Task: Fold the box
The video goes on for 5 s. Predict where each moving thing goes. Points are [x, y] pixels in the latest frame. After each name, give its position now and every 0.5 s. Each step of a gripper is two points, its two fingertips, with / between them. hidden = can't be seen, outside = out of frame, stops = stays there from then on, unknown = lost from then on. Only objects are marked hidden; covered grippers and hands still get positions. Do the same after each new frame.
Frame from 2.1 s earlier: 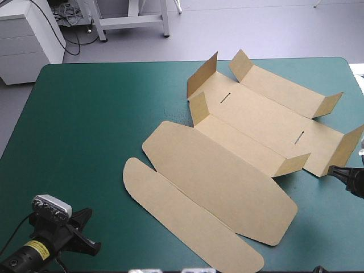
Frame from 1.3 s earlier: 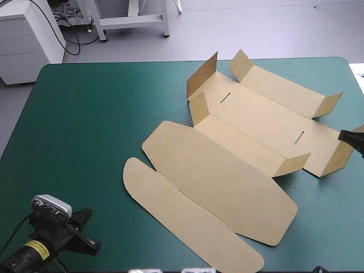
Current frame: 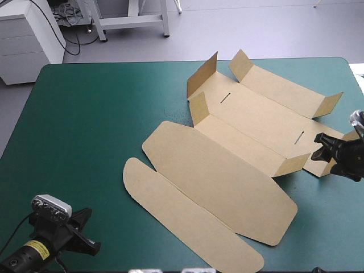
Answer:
brown cardboard box: [239, 158] [239, 158] [239, 158] [239, 163] [237, 168] [223, 168] [204, 172] [192, 178] [197, 175] stops
right gripper: [312, 158]/[332, 171] [296, 159]/[316, 170] [283, 160]/[303, 169] [290, 159]/[300, 163] [279, 142]/[283, 143] [251, 128]/[254, 128] [224, 127]/[226, 125] [200, 131]/[200, 128] [197, 130]/[197, 126] [196, 132]/[196, 123] [193, 126]/[194, 112]

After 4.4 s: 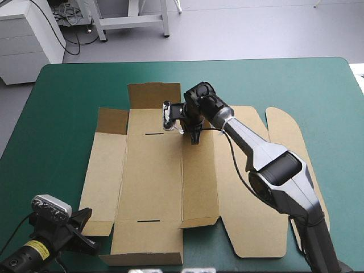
left gripper: [89, 209]/[92, 211] [89, 209]/[92, 211] [89, 209]/[92, 211] [89, 209]/[92, 211] [89, 209]/[92, 211] [89, 208]/[92, 210] [88, 208]/[92, 210] [81, 205]/[98, 212] [78, 204]/[101, 214] [76, 198]/[101, 207] [85, 182]/[104, 190]
right gripper: [196, 131]/[196, 124] [193, 128]/[194, 115] [189, 118]/[194, 101] [197, 107]/[210, 88] [226, 116]/[245, 97] [263, 170]/[274, 159] [300, 224]/[304, 220] [302, 225]/[305, 222] [298, 217]/[301, 214] [294, 215]/[298, 212] [292, 216]/[296, 213]

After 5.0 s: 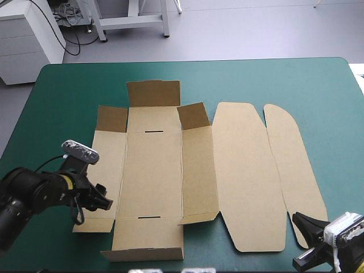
brown cardboard box: [198, 171] [198, 171] [198, 171] [198, 171] [209, 170] [211, 169] [212, 169] [208, 166] [205, 165] [207, 168] [211, 175]
left gripper: [85, 181]/[104, 188] [92, 164]/[104, 169] [81, 169]/[90, 166] [84, 191]/[98, 194] [104, 195]/[120, 192] [114, 193]/[125, 190] [122, 190]/[129, 187] [116, 182]/[121, 179] [115, 169]/[118, 167] [131, 135]/[134, 135] [150, 118]/[152, 121]

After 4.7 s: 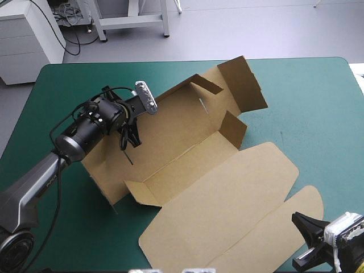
brown cardboard box: [208, 169] [213, 179] [219, 186] [223, 187] [222, 186] [219, 186] [218, 185] [218, 184] stops
left gripper: [138, 121]/[140, 122] [159, 116]/[161, 119] [175, 117]/[177, 121] [183, 116]/[184, 120] [184, 114]/[185, 118] [184, 111]/[185, 115] [183, 110]/[185, 114] [183, 111]/[185, 115] [185, 112]/[186, 116] stops
right gripper: [292, 216]/[296, 213] [292, 216]/[296, 213] [300, 210]/[304, 207] [298, 205]/[307, 201] [298, 207]/[312, 203] [301, 210]/[319, 206] [313, 178]/[332, 175] [323, 137]/[343, 136] [313, 108]/[332, 107] [301, 91]/[318, 90] [288, 92]/[302, 89]

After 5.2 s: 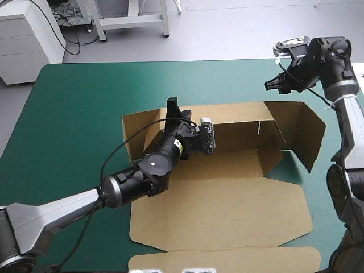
brown cardboard box: [221, 183] [220, 184] [219, 184] [218, 184] [219, 183] [219, 182] [218, 182] [217, 181] [218, 179] [218, 177] [217, 175]
left gripper: [186, 112]/[187, 116] [186, 112]/[187, 116] [186, 111]/[188, 115] [187, 111]/[188, 115] [187, 111]/[188, 115] [188, 110]/[189, 114] [195, 110]/[195, 120] [199, 112]/[199, 129] [181, 119]/[187, 143] [149, 144]/[155, 162] [114, 172]/[118, 182]
right gripper: [283, 92]/[296, 89] [279, 111]/[292, 111] [275, 131]/[288, 132] [270, 146]/[284, 148] [263, 146]/[278, 146] [256, 146]/[272, 144] [254, 141]/[268, 140] [254, 135]/[264, 134] [254, 127]/[261, 126] [251, 122]/[257, 121] [247, 118]/[253, 117]

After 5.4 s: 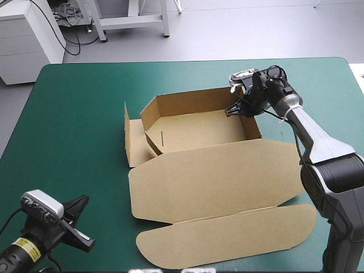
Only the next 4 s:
brown cardboard box: [216, 173] [216, 173] [216, 173] [216, 173] [216, 173] [217, 174] [223, 169] [236, 148] [238, 146]
left gripper: [86, 196]/[89, 198] [85, 206]/[87, 209] [85, 207]/[88, 210] [85, 207]/[88, 210] [85, 207]/[88, 210] [85, 207]/[88, 210] [85, 207]/[88, 210] [83, 206]/[89, 211] [77, 204]/[95, 214]
right gripper: [245, 115]/[250, 114] [243, 121]/[250, 120] [243, 115]/[254, 112] [242, 111]/[255, 108] [242, 116]/[253, 113] [244, 120]/[251, 118] [255, 108]/[259, 107] [278, 81]/[282, 80] [282, 80]/[286, 79]

